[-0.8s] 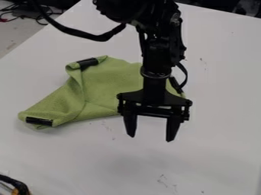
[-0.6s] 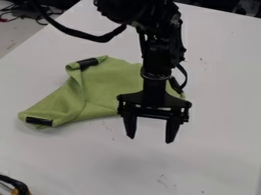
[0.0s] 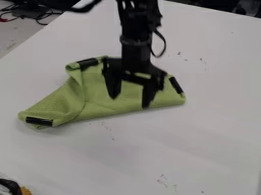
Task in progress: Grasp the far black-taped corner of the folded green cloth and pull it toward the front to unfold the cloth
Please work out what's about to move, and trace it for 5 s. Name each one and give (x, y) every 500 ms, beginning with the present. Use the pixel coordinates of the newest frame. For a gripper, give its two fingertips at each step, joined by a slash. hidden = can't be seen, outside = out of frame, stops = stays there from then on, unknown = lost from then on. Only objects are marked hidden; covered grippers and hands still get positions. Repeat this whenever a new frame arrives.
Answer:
green cloth with black tape: (104, 91) (104, 91) (104, 91) (104, 91) (104, 91) (104, 91) (103, 92) (103, 93) (102, 96) (101, 100) (101, 107)
black robot gripper: (113, 98)/(145, 108) (94, 67)/(118, 77) (79, 51)/(99, 62) (75, 59)/(93, 68) (79, 65)/(88, 70) (80, 67)/(86, 70) (82, 67)/(87, 71) (84, 68)/(89, 71) (88, 79)/(93, 83) (92, 94)/(97, 98) (95, 117)/(101, 121)

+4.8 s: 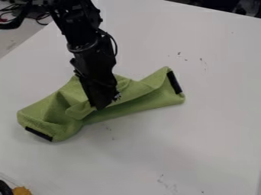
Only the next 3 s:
green cloth with black tape: (100, 103) (104, 113) (108, 123) (108, 127) (108, 132) stops
black robot gripper: (94, 105)/(100, 110) (97, 133)/(103, 137) (100, 161)/(107, 164) (93, 156)/(111, 165) (86, 152)/(115, 166) (86, 132)/(122, 144) (89, 115)/(128, 121)

